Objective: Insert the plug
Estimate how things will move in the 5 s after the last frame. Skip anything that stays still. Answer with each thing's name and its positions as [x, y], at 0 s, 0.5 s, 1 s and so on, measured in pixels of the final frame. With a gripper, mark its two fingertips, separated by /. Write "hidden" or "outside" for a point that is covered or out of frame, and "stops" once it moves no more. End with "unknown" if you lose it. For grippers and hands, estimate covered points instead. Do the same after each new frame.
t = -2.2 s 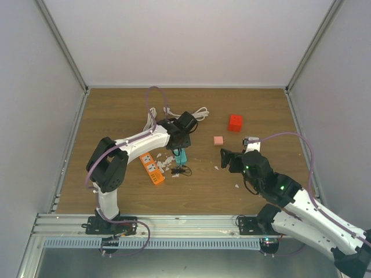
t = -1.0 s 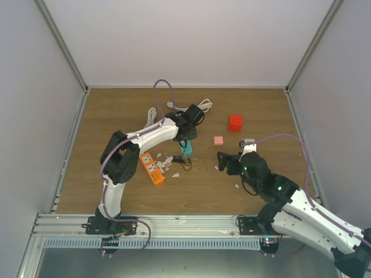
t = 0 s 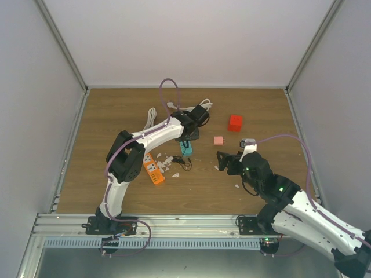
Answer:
red cube socket adapter: [235, 123] [235, 123] [235, 123] [235, 123] [235, 123] hidden hidden hidden hidden [199, 140] [195, 172]
robot's left gripper: [182, 139]/[188, 138] [182, 139]/[188, 138] [172, 149]/[188, 149] [171, 139]/[191, 143] [164, 128]/[186, 131] [147, 135]/[169, 137] [149, 141]/[171, 144] [148, 142]/[170, 146] [147, 142]/[169, 145] [140, 149]/[161, 151] [142, 156]/[162, 157]
robot's right gripper: [218, 153]/[238, 153] [216, 155]/[236, 154] [214, 156]/[234, 154] [211, 156]/[232, 153] [214, 135]/[234, 134] [208, 140]/[228, 138] [216, 127]/[235, 128] [222, 123]/[241, 126] [228, 125]/[239, 127] [194, 142]/[207, 139] [192, 182]/[203, 176]

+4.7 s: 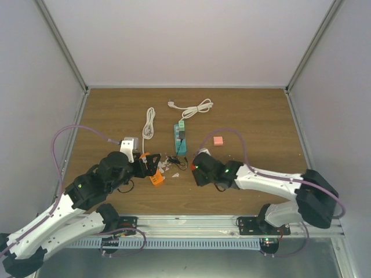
red cube socket adapter: [198, 169] [193, 175] [190, 175] [190, 175] [190, 175] [190, 175] [191, 173] stops
orange power strip: [152, 169] [152, 169] [152, 169] [152, 169] [152, 169] [152, 169] [153, 169] [160, 167] stops
robot's left gripper: [140, 154]/[160, 155] [149, 158]/[169, 159] [131, 154]/[152, 148] [124, 147]/[144, 141] [138, 150]/[151, 147] [138, 161]/[149, 156] [145, 168]/[156, 161] [159, 166]/[172, 158] [173, 161]/[194, 154] [185, 176]/[206, 167] [183, 182]/[199, 166]
robot's right gripper: [195, 174]/[206, 169] [190, 182]/[201, 175] [185, 183]/[199, 173] [187, 184]/[205, 174] [189, 189]/[203, 180] [188, 188]/[201, 179] [190, 180]/[202, 173] [188, 174]/[205, 164] [211, 163]/[231, 162] [217, 162]/[238, 163] [223, 160]/[243, 163]

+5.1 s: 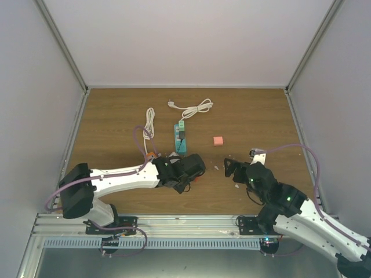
red cube socket adapter: [193, 172] [194, 171] [194, 171] [195, 170] [195, 169] [196, 168] [180, 155] [160, 150] [159, 153] stops
robot's left gripper: [184, 182]/[199, 166] [190, 176]/[204, 159] [188, 179]/[201, 162] [189, 176]/[201, 160] [191, 174]/[201, 162] [193, 173]/[203, 162] [175, 159]/[185, 148] [153, 156]/[162, 145] [153, 159]/[162, 149] stops
robot's right gripper: [225, 160]/[244, 164] [226, 161]/[245, 166] [226, 161]/[245, 166] [226, 161]/[245, 166] [226, 161]/[246, 166] [223, 162]/[243, 165] [203, 173]/[220, 164] [177, 194]/[191, 174] [170, 189]/[181, 166] [154, 174]/[166, 153] [157, 166]/[169, 149]

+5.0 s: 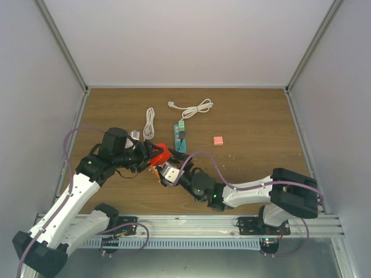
red cube socket adapter: [160, 154] [158, 154] [158, 153] [161, 152] [170, 149] [163, 140] [158, 147] [159, 153] [158, 155] [158, 156] [157, 161]
robot's left gripper: [154, 160]/[162, 150] [154, 160]/[161, 150] [153, 159]/[161, 149] [156, 160]/[166, 147] [145, 145]/[157, 132] [125, 142]/[138, 129] [122, 146]/[134, 133] [120, 145]/[133, 132] [120, 145]/[133, 133] [120, 145]/[133, 133] [124, 149]/[136, 137]
robot's right gripper: [157, 166]/[169, 149] [156, 163]/[166, 148] [155, 162]/[165, 148] [159, 160]/[169, 146] [167, 157]/[180, 145] [158, 147]/[170, 139] [155, 153]/[167, 146] [156, 158]/[169, 152] [155, 159]/[167, 154] [155, 160]/[167, 154] [156, 165]/[167, 158]

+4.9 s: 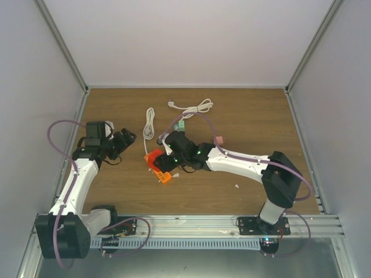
red cube socket adapter: [157, 159] [160, 172] [155, 179] [155, 183] [167, 157] [172, 149] [177, 146] [177, 157] [177, 160] [178, 162] [186, 173]
robot's left gripper: [123, 147]/[135, 136] [126, 157]/[138, 145] [127, 156]/[139, 145] [127, 155]/[139, 145] [126, 152]/[138, 143] [143, 155]/[158, 155] [165, 164]/[179, 175] [162, 158]/[180, 170] [171, 158]/[187, 172] [173, 159]/[184, 170] [184, 169]/[189, 183]
robot's right gripper: [154, 164]/[166, 156] [160, 175]/[169, 165] [157, 183]/[161, 173] [157, 189]/[158, 178] [163, 161]/[175, 154] [167, 152]/[180, 147] [173, 149]/[186, 145] [175, 160]/[186, 155] [176, 164]/[187, 159] [176, 164]/[187, 159] [189, 154]/[201, 144]

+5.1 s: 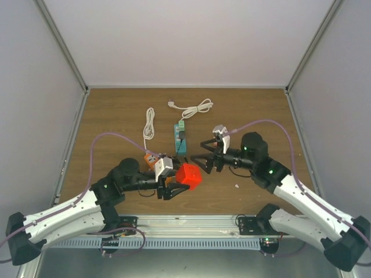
red cube socket adapter: [189, 176] [190, 177] [192, 172] [192, 172] [190, 164] [181, 156] [164, 154] [157, 158] stops
robot's left gripper: [186, 171]/[189, 186] [189, 171]/[188, 186] [191, 167]/[190, 182] [190, 166]/[190, 181] [174, 146]/[181, 165] [150, 138]/[167, 144] [131, 136]/[151, 135] [132, 140]/[150, 138] stops
robot's right gripper: [191, 158]/[201, 144] [200, 181]/[199, 157] [194, 185]/[194, 162] [195, 181]/[194, 166] [192, 172]/[195, 160] [181, 162]/[190, 154] [160, 160]/[170, 152] [152, 162]/[162, 154] [153, 163]/[164, 155] stops

